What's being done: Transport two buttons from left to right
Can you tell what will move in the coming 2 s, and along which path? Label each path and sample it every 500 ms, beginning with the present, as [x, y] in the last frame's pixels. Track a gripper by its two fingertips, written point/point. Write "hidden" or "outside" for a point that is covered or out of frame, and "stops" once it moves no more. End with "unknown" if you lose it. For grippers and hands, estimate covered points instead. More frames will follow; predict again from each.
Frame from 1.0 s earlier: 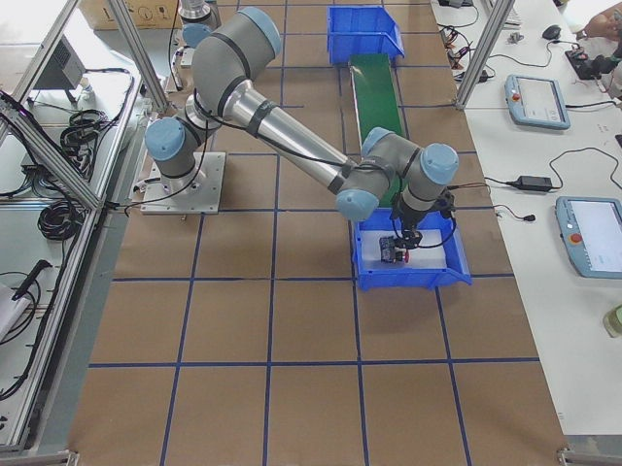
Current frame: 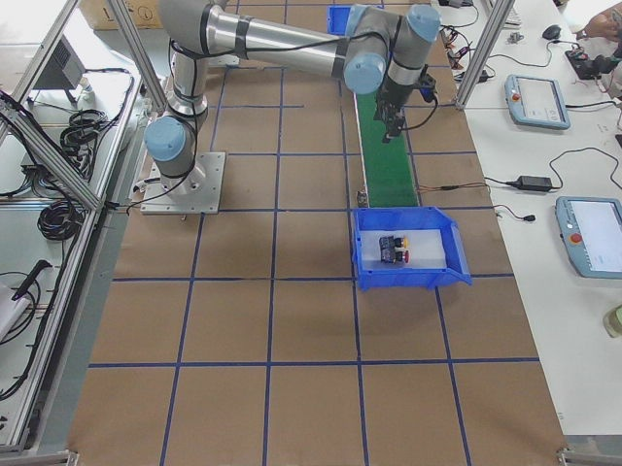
black two-finger gripper: [386, 142]/[388, 135] [373, 121]/[375, 115] [360, 100]/[361, 95] [347, 79]/[348, 74] [348, 75]/[350, 70]

